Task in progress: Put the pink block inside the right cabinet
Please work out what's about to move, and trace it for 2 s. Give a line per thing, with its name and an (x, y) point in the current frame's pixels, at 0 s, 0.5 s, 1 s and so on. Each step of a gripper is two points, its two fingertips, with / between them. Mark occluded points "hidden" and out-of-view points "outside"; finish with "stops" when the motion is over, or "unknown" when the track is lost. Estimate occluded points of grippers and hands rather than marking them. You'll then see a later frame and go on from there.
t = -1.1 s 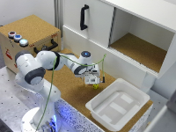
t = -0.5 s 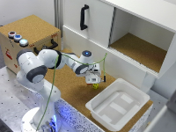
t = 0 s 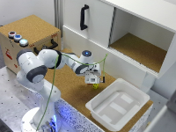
pink block: (90, 82) hidden hidden (99, 67) (104, 69)
gripper: (91, 78)/(88, 78) (93, 73)/(90, 73) (96, 66)/(92, 66) (100, 67)/(97, 66) (105, 68)/(101, 67)

